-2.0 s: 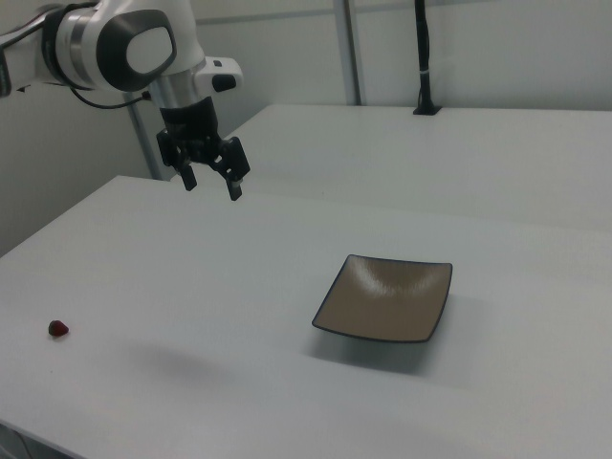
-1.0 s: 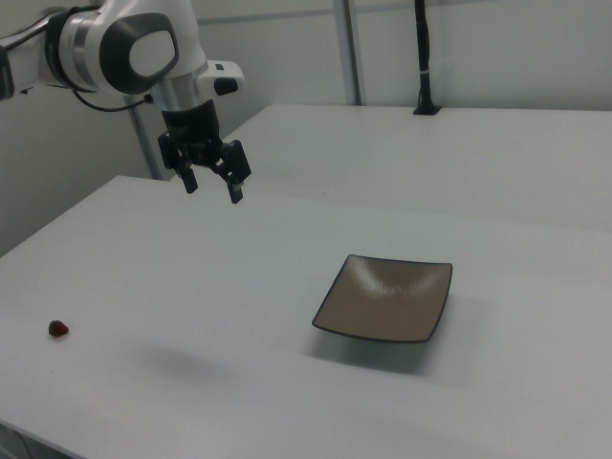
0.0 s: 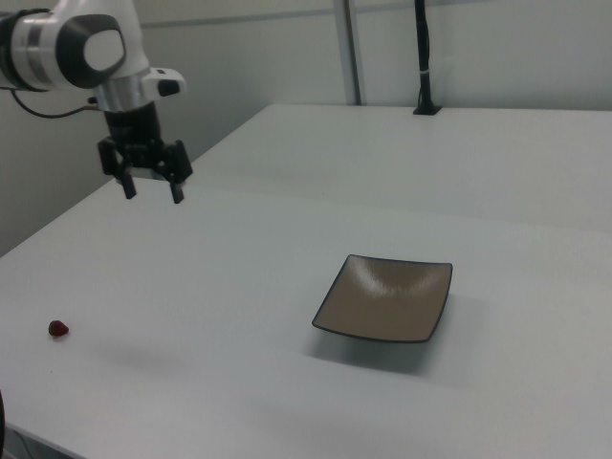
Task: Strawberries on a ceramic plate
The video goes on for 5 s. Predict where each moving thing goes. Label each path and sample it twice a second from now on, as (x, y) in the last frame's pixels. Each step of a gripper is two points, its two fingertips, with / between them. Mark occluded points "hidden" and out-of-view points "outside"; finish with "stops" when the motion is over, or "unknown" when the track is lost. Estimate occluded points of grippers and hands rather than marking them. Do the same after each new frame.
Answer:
red strawberry: (58, 329) (58, 329) (58, 329) (58, 329) (58, 329) (58, 329) (58, 329) (64, 325) (94, 305) (123, 285) (166, 250)
gripper: (179, 202)/(136, 198) (107, 204)/(63, 203) (63, 242)/(17, 242) (63, 276)/(21, 272) (70, 299)/(37, 289) (72, 320)/(54, 304) (73, 334)/(57, 317) (64, 336)/(54, 326) (73, 330)/(66, 324) (125, 295)/(117, 289) (169, 259)/(158, 254)

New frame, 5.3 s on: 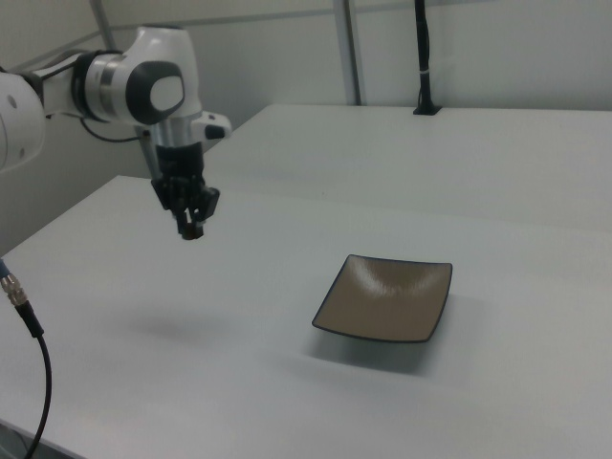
red strawberry: (190, 229) (248, 229) (305, 229) (342, 245) (366, 270) (389, 294) (400, 301) stops
gripper: (198, 238)/(186, 234) (266, 225)/(251, 223) (326, 222)/(311, 221) (354, 250)/(339, 250) (381, 271)/(365, 271) (398, 297)/(383, 296) (406, 297)/(377, 296) (404, 281)/(360, 279) (354, 232)/(305, 227) (287, 195)/(240, 182) (225, 181)/(183, 170)

